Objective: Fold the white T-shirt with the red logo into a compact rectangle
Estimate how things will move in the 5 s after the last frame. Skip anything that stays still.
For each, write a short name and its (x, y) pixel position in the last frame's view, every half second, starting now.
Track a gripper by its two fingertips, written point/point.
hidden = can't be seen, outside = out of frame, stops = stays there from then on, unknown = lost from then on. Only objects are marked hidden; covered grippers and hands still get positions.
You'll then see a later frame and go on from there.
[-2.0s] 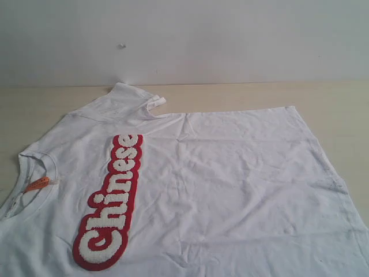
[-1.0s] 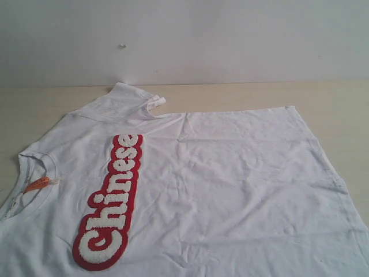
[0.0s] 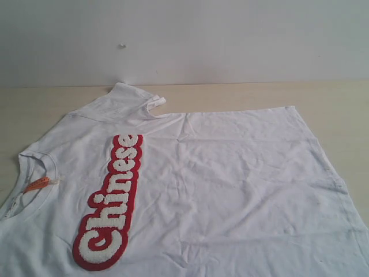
robot's left gripper: outside outside (10, 154)/(10, 154) (10, 165)/outside (19, 149)/(6, 202) (27, 159)/(3, 206) (36, 167)/(15, 212) (35, 166)/(12, 211) (34, 174)/(10, 218) (31, 182)/(3, 226) (31, 182)/(4, 226)
robot's right gripper: outside outside (341, 111)/(341, 110) (338, 154)/(339, 137) (337, 153)/(338, 135) (333, 148)/(335, 130) (327, 170)/(325, 152) (326, 170)/(323, 153) (326, 170)/(323, 152) (324, 170)/(322, 152) (335, 194)/(327, 167)

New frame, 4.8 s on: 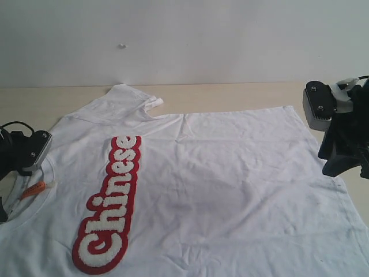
robot's right gripper: (325, 177)/(321, 159) (336, 207)/(328, 168) (326, 179)/(324, 139) (325, 179)/(322, 139) (342, 175)/(329, 131) (338, 195)/(319, 156) (335, 197)/(317, 159) stops

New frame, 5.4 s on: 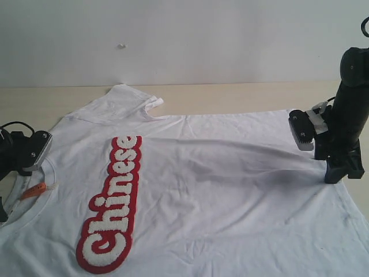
white T-shirt with red logo: (179, 196) (180, 196) (180, 196) (179, 195) (177, 193) (167, 170) (152, 118) (157, 66) (152, 75) (153, 101) (159, 121)
robot's left gripper: (31, 183)/(4, 226) (31, 183)/(4, 226) (31, 183)/(4, 226) (21, 195)/(14, 208) (19, 197)/(17, 201) (0, 148)/outside outside outside outside outside outside
robot's right gripper: (330, 188)/(319, 164) (328, 178)/(326, 173) (328, 178)/(326, 173) (328, 178)/(326, 173) (327, 178)/(326, 173) (331, 138)/(330, 133) (358, 62)/(359, 56) outside outside outside (356, 67)/(360, 62)

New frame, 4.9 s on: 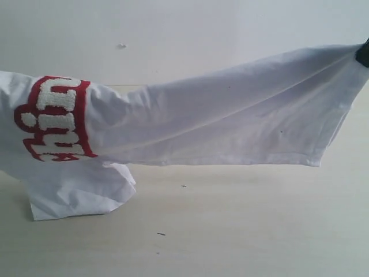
white T-shirt with red logo: (160, 126) (153, 104) (159, 150) (148, 156) (143, 146) stops
robot's left gripper: outside outside outside outside (5, 66)/(23, 88) outside/(20, 71) outside/(16, 52) (61, 128)/(61, 129) (72, 130)/(73, 130) (48, 125)/(48, 125) (53, 121)/(53, 121)
robot's right gripper: (361, 64)/(365, 59) outside outside (338, 109)/(342, 105) (286, 78)/(297, 72) (299, 79)/(302, 78) (277, 122)/(277, 122) (274, 143)/(275, 143) (274, 145)/(275, 145) (268, 119)/(268, 119) (253, 123)/(253, 123)

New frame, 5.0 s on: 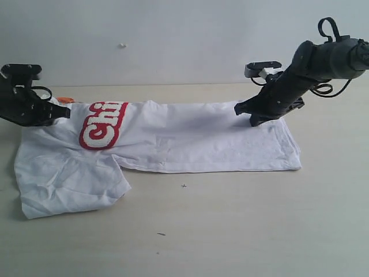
white T-shirt with red logo: (141, 145) (144, 143) (145, 143) (147, 144) (147, 144) (148, 143) (150, 142) (158, 138) stops
robot's left gripper: (53, 121)/(53, 121) (35, 132)/(35, 132) (30, 116)/(30, 116) (81, 121)/(83, 121) (119, 177)/(132, 193) (103, 189)/(120, 206) (78, 185)/(80, 189) (100, 125)/(99, 130) (115, 112)/(112, 135) (98, 122)/(100, 128) (101, 154)/(101, 154)
robot's right gripper: (253, 123)/(253, 123) (279, 122)/(280, 122) (283, 122)/(283, 122) (272, 115)/(272, 115) (273, 123)/(273, 123) (273, 126)/(273, 126) (273, 126)/(273, 126) (273, 126)/(273, 126) (273, 124)/(273, 124) stops

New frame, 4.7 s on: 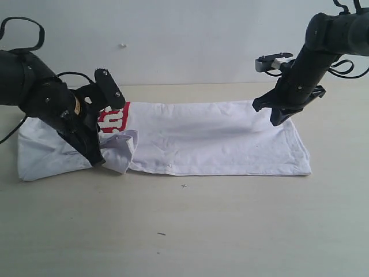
white T-shirt with red logo: (159, 140) (160, 138) (161, 137) (161, 137) (161, 137) (153, 139) (147, 144) (148, 159) (149, 174) (150, 179) (150, 179)
robot's left gripper: (95, 139)/(95, 139) (104, 158)/(104, 158) (119, 128)/(119, 128) (119, 114)/(122, 119) (59, 143)/(60, 143) (44, 159)/(46, 159) (39, 165)/(41, 166) (30, 189)/(30, 189) (32, 155)/(32, 156) (56, 155)/(57, 155) (50, 164)/(50, 164)
robot's right gripper: (272, 123)/(273, 123) (272, 123)/(272, 123) (272, 122)/(272, 122) (272, 121)/(272, 121) (269, 122)/(270, 122) (271, 131)/(272, 131) (278, 152)/(278, 152) (296, 180)/(297, 180) (289, 138)/(290, 138) (189, 139)/(190, 139) (192, 160)/(192, 160)

